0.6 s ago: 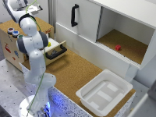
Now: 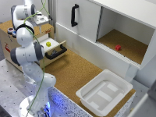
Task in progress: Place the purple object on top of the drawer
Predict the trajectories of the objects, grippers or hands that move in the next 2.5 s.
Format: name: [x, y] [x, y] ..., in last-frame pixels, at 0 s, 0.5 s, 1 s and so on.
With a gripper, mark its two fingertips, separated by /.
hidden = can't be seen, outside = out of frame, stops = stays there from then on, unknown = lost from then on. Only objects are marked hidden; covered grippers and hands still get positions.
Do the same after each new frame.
gripper: [40, 28]/[31, 32] [42, 31]/[34, 35] [43, 36]/[37, 40] [43, 40]/[37, 44] [44, 43]/[37, 46] [43, 43]/[38, 46]

